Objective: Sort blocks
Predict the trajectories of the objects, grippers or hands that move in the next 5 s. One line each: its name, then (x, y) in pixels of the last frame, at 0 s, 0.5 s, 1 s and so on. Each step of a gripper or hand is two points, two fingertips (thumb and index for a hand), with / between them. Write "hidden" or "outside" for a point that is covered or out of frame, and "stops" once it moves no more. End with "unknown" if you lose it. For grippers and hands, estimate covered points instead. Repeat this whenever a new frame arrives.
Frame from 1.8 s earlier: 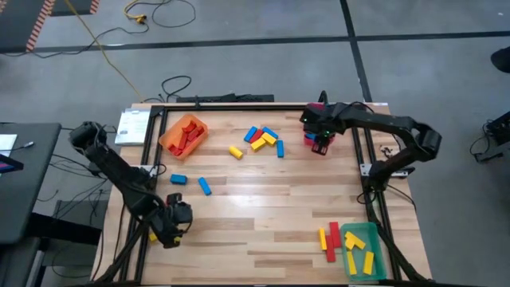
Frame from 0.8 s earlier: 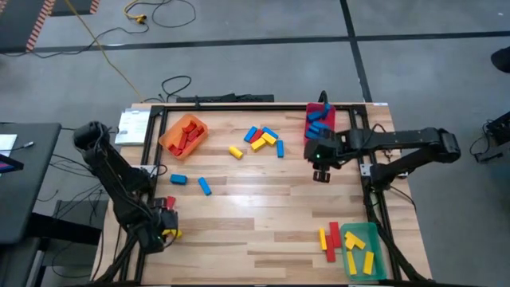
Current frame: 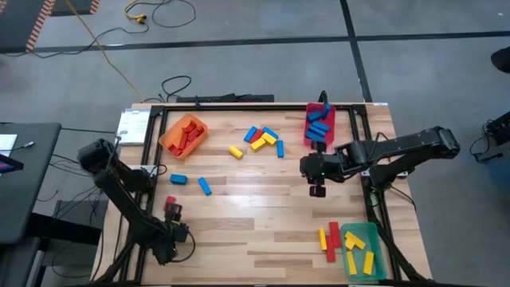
yellow block: hidden hidden hidden hidden hidden hidden (205, 218) (219, 215) (242, 207) (252, 201) (255, 196)
robot's left gripper: (177, 221)/(173, 235) (182, 223)/(180, 229) (199, 221)/(198, 222) (220, 218)/(220, 218) (213, 209)/(211, 215) (194, 207)/(191, 220) (198, 213)/(197, 219) (214, 214)/(212, 220) (240, 200)/(239, 206) (251, 197)/(250, 203) (253, 190)/(253, 197)
robot's right gripper: (302, 177)/(303, 167) (324, 225)/(321, 215) (328, 234)/(324, 223) (322, 228)/(319, 217) (319, 230)/(316, 218) (315, 232)/(312, 221) (305, 234)/(301, 223) (292, 232)/(288, 220) (274, 214)/(272, 202) (268, 211)/(265, 197) (261, 204)/(260, 186)

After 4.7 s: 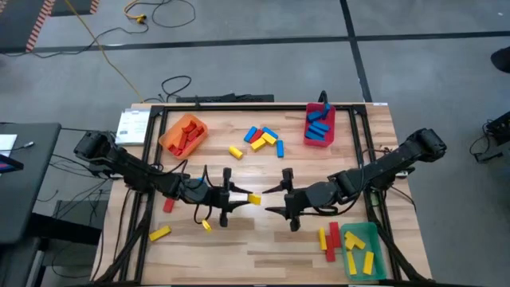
yellow block: (254, 199) (255, 195) (256, 190) (258, 191) (273, 197) (320, 215) hidden hidden hidden hidden hidden
robot's left gripper: (252, 195)/(252, 201) (254, 188)/(254, 195) (255, 183)/(256, 190) (255, 184)/(255, 191) (253, 184)/(253, 197) (242, 195)/(240, 209) (226, 212)/(222, 225) (213, 194)/(211, 207) (201, 182)/(199, 195) (199, 175)/(197, 186) (203, 177)/(199, 188)
robot's right gripper: (266, 209)/(264, 193) (260, 204)/(258, 187) (255, 200)/(254, 186) (253, 196)/(252, 188) (265, 202)/(264, 194) (318, 223)/(317, 216) (343, 238)/(343, 231) (350, 245)/(351, 239) (352, 248)/(353, 241) (354, 251)/(356, 245) (356, 256)/(359, 248)

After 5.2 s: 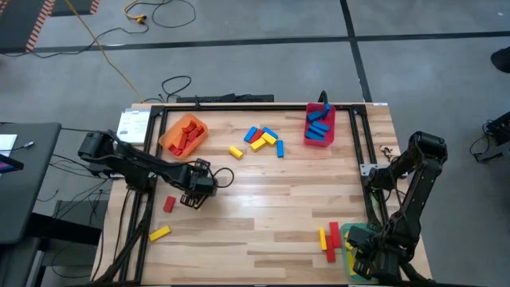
blue block: hidden hidden (222, 191) (232, 197) (244, 204) (251, 209) (250, 210) (255, 207) (266, 197) hidden hidden
robot's left gripper: (204, 177)/(200, 187) (205, 179)/(201, 187) (207, 184)/(205, 189) (238, 196)/(235, 201) (253, 204)/(250, 209) (253, 207)/(249, 212) (251, 208)/(247, 212) (251, 208)/(247, 213) (245, 198)/(239, 206) (211, 209)/(206, 219) (190, 217)/(189, 228)
robot's right gripper: (356, 258)/(359, 250) (354, 262)/(359, 250) (351, 263)/(354, 249) (316, 240)/(316, 225) (276, 218)/(273, 204) (258, 218)/(253, 204) (254, 223)/(249, 213) (253, 220)/(251, 217) (262, 209)/(260, 206) (282, 177)/(281, 174) (294, 147)/(293, 143)

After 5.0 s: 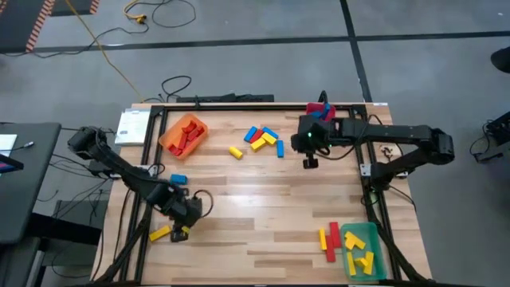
yellow block: (159, 234) hidden hidden hidden hidden hidden hidden (221, 194) (245, 177) stops
robot's left gripper: (190, 217)/(189, 228) (173, 226)/(175, 237) (163, 227)/(168, 238) (158, 225)/(163, 236) (161, 228)/(163, 236) (163, 229)/(164, 235) (185, 216)/(185, 221) (222, 192)/(223, 198) (247, 175)/(248, 181) (251, 172)/(251, 179) (251, 171)/(251, 178)
robot's right gripper: (294, 147)/(293, 143) (306, 128)/(306, 125) (307, 128)/(308, 126) (308, 125)/(309, 122) (316, 126)/(317, 123) (313, 133)/(316, 127) (313, 130)/(316, 120) (298, 159)/(297, 147) (274, 184)/(271, 171) (261, 186)/(259, 172) (253, 188)/(250, 174)

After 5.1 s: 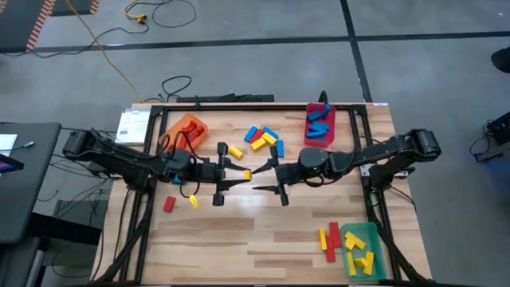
yellow block: (248, 175) (249, 175) (249, 175) (251, 175) (254, 175) (255, 175) (256, 176) (284, 192) (316, 211) (347, 231) (360, 246)
robot's left gripper: (251, 172)/(250, 179) (251, 174)/(250, 182) (251, 173)/(251, 180) (260, 176)/(260, 183) (257, 174)/(256, 181) (257, 174)/(257, 181) (258, 173)/(257, 183) (248, 182)/(246, 194) (242, 192)/(239, 204) (241, 188)/(239, 200) (241, 185)/(239, 197)
robot's right gripper: (253, 188)/(250, 173) (251, 181)/(250, 166) (251, 180)/(250, 165) (248, 181)/(247, 169) (252, 180)/(251, 169) (252, 179)/(251, 170) (253, 180)/(252, 173) (278, 197)/(277, 190) (331, 223)/(330, 216) (358, 242)/(358, 236) (370, 257)/(371, 251)

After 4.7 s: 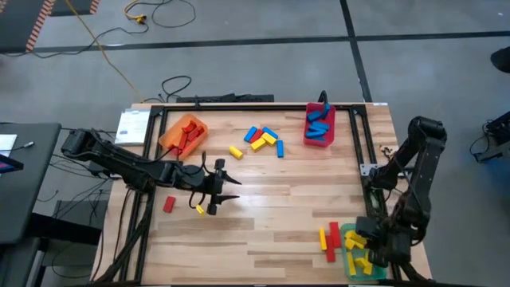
yellow block: (359, 238) (361, 251) (359, 253) (358, 255) (357, 255) (357, 254) hidden hidden hidden hidden hidden
human hand: outside outside outside outside outside (456, 201)/(453, 208) (435, 137)/(432, 143) (428, 57)/(429, 64) (445, 40)/(447, 47) outside outside
robot's left gripper: (241, 186)/(239, 197) (241, 185)/(239, 197) (239, 187)/(237, 198) (226, 189)/(225, 199) (202, 191)/(203, 201) (185, 194)/(187, 203) (166, 196)/(170, 205) (165, 201)/(170, 210) stops
robot's right gripper: (365, 248)/(366, 241) (369, 261)/(370, 255) (368, 265)/(370, 258) (368, 266)/(370, 256) (367, 263)/(371, 252) (362, 258)/(365, 247) (349, 252)/(351, 240) (345, 249)/(346, 237) (345, 248)/(345, 236) (342, 247)/(343, 234) (341, 246)/(342, 233)

